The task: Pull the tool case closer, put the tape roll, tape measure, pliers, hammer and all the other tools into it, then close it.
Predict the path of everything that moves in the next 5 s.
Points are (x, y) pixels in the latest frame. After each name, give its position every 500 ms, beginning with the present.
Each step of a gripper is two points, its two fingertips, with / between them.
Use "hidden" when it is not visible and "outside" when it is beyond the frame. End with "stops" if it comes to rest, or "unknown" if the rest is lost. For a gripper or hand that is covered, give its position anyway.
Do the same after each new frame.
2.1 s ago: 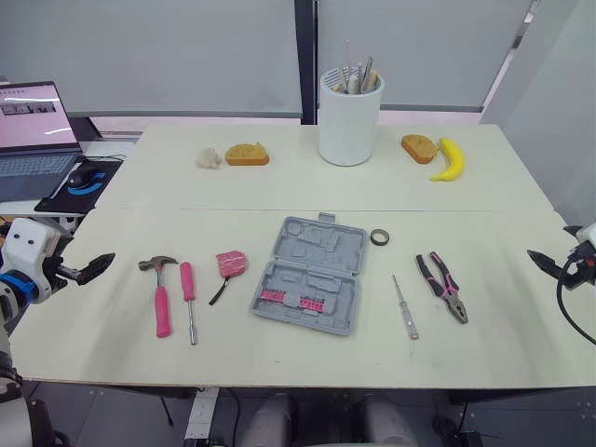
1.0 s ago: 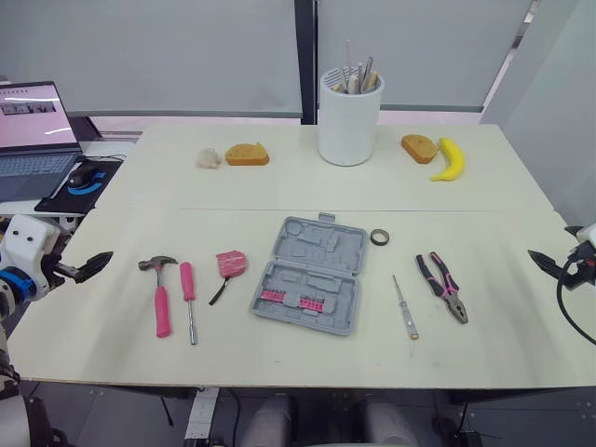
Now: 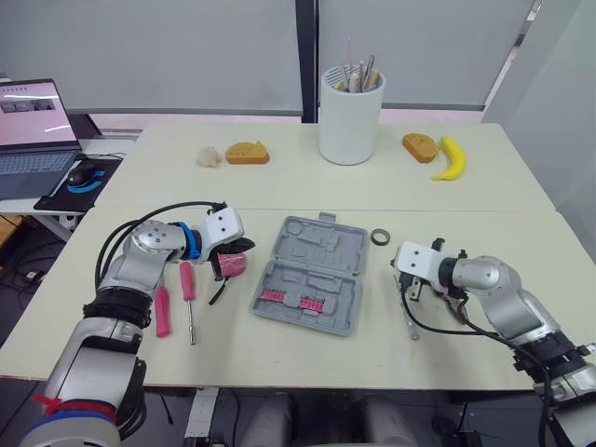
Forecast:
grey tool case: (310, 276) (311, 276) (311, 277) (312, 277) (320, 292) (326, 308) (329, 325) (331, 340) (331, 345) stops
left gripper: (250, 242)/(255, 244) (257, 248)/(262, 250) (264, 253)/(269, 255) (271, 259)/(276, 261) (275, 278)/(279, 280) (277, 295)/(282, 298) (279, 312)/(284, 315) (280, 326)/(285, 329) (278, 331)/(283, 333) (277, 331)/(282, 334) (272, 332)/(277, 334)
right gripper: (394, 261)/(390, 264) (383, 266)/(379, 269) (372, 271)/(368, 274) (361, 277)/(358, 279) (368, 287)/(364, 290) (373, 299)/(370, 302) (378, 314)/(374, 317) (382, 327)/(377, 330) (381, 332)/(376, 335) (382, 333)/(378, 336) (389, 333)/(385, 336)

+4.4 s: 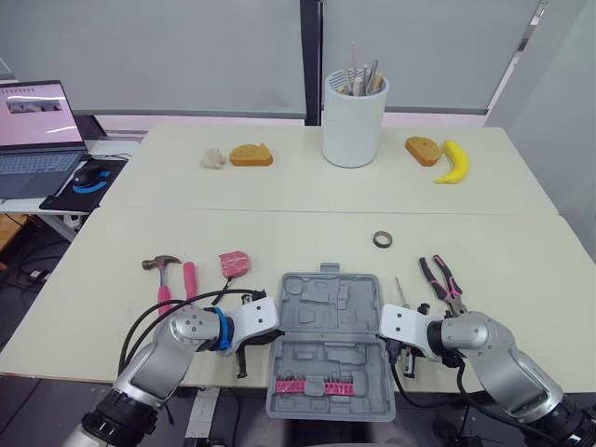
clear tester screwdriver: (407, 308) (407, 308) (407, 308) (419, 308) (425, 306) stops
left gripper: (278, 331)/(283, 333) (273, 331)/(278, 334) (268, 332)/(273, 335) (247, 321)/(253, 325) (225, 300)/(230, 304) (162, 280)/(177, 291) (68, 263)/(101, 284) (48, 267)/(84, 286) (56, 257)/(94, 274) (185, 198)/(212, 229) (278, 214)/(298, 253)
right gripper: (381, 332)/(376, 336) (387, 333)/(383, 336) (394, 333)/(390, 336) (415, 326)/(411, 329) (442, 299)/(433, 307) (490, 263)/(473, 282) (551, 226)/(527, 259) (580, 252)/(553, 281) (567, 245)/(538, 275) (465, 213)/(447, 248) (413, 221)/(402, 246)

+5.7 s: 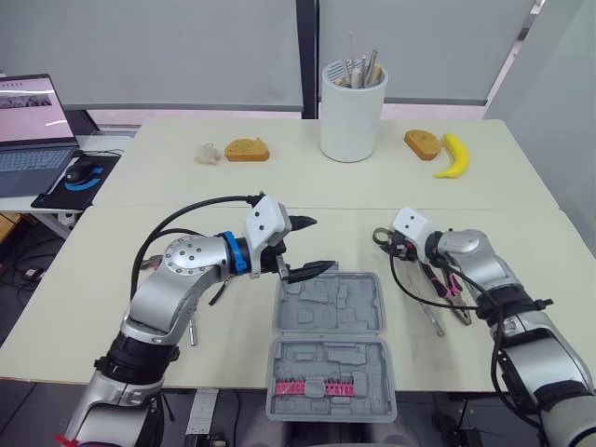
black tape roll: (382, 237) (381, 236) (379, 234) (335, 250) (297, 280) (292, 285) stops
left gripper: (318, 221)/(336, 262) (319, 221)/(338, 261) (319, 221)/(339, 261) (260, 234)/(280, 272) (231, 272)/(251, 310) (226, 273)/(247, 313) (227, 271)/(247, 310) (228, 268)/(247, 308) (229, 265)/(248, 305) (230, 264)/(248, 304) (173, 268)/(197, 301)
right gripper: (385, 233)/(377, 245) (383, 236)/(376, 243) (381, 237)/(376, 242) (335, 252)/(329, 257) (297, 282)/(292, 287) (292, 288)/(288, 293) (291, 288)/(287, 292) (291, 287)/(286, 292) (290, 286)/(285, 292) (290, 279)/(283, 288) (360, 261)/(349, 277)

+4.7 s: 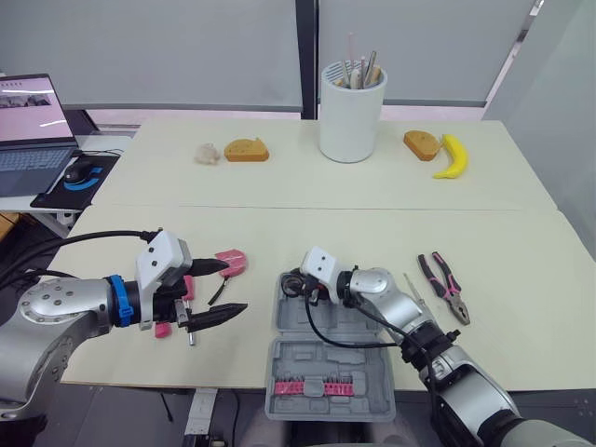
pink tape measure: (233, 263) (233, 263) (233, 263) (233, 263) (233, 263) (233, 263) (233, 263) (233, 263) (233, 263) (233, 265) (242, 300)
left gripper: (230, 264)/(249, 305) (124, 270)/(151, 298) (47, 273)/(81, 292) (62, 270)/(96, 287) (145, 281)/(179, 297) (192, 285)/(229, 298) (200, 281)/(242, 288) (208, 277)/(254, 279) (224, 277)/(231, 277) (226, 281)/(232, 282) (243, 318)/(249, 321)
right gripper: (290, 272)/(281, 283) (422, 252)/(407, 272) (522, 237)/(502, 265) (516, 236)/(495, 265) (412, 211)/(398, 251) (358, 197)/(347, 241) (360, 193)/(347, 236) (362, 189)/(348, 231) (366, 186)/(350, 227) (366, 193)/(352, 235) (364, 243)/(363, 292)

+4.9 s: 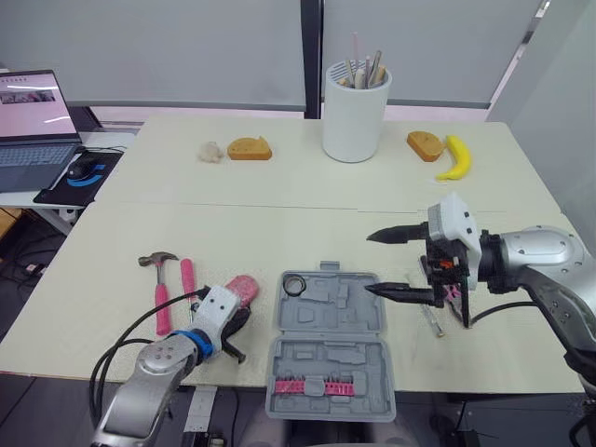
pink tape measure: (241, 291) (246, 327) (245, 332) (243, 337) (243, 338) (243, 338) (243, 338) (243, 329) (277, 273) (319, 271) (337, 271)
left gripper: (245, 306)/(250, 310) (239, 350)/(244, 353) (229, 343)/(239, 357) (219, 335)/(233, 361) (227, 324)/(237, 360) (238, 315)/(243, 358) (242, 318)/(249, 359) (242, 311)/(247, 347) (277, 252)/(283, 294) (319, 248)/(322, 292) (337, 247)/(338, 292)
right gripper: (366, 238)/(364, 287) (359, 254)/(359, 305) (359, 255)/(357, 305) (358, 257)/(356, 306) (360, 259)/(357, 308) (362, 261)/(358, 309) (363, 262)/(358, 309) (374, 256)/(367, 301) (399, 269)/(391, 299) (370, 266)/(355, 283) (351, 266)/(337, 276)

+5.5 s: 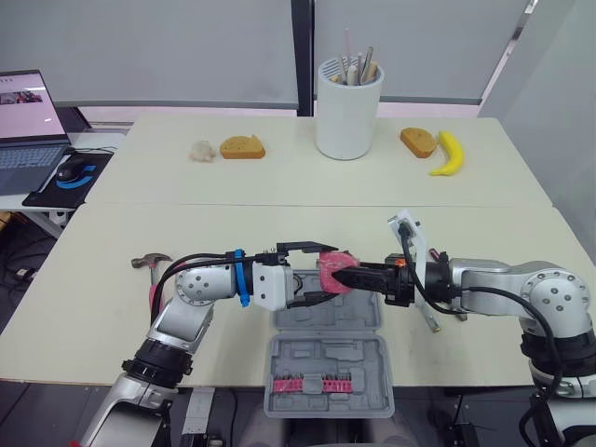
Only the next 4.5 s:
pink tape measure: (339, 272) (361, 275) (381, 295) (400, 326) (409, 340) (412, 341) (413, 343) (413, 343) (414, 340) (403, 312)
left gripper: (339, 249)/(340, 293) (332, 259)/(333, 312) (327, 275)/(327, 334) (323, 295)/(324, 359) (323, 304)/(324, 370) (325, 306)/(326, 372) (328, 306)/(328, 373) (329, 302)/(329, 369) (329, 302)/(329, 367) (306, 280)/(315, 337)
right gripper: (341, 268)/(332, 275) (362, 271)/(354, 277) (382, 291)/(374, 296) (400, 323)/(393, 327) (412, 332)/(407, 346) (418, 325)/(419, 359) (418, 322)/(422, 370) (413, 320)/(413, 363) (412, 322)/(410, 359) (400, 293)/(399, 331)

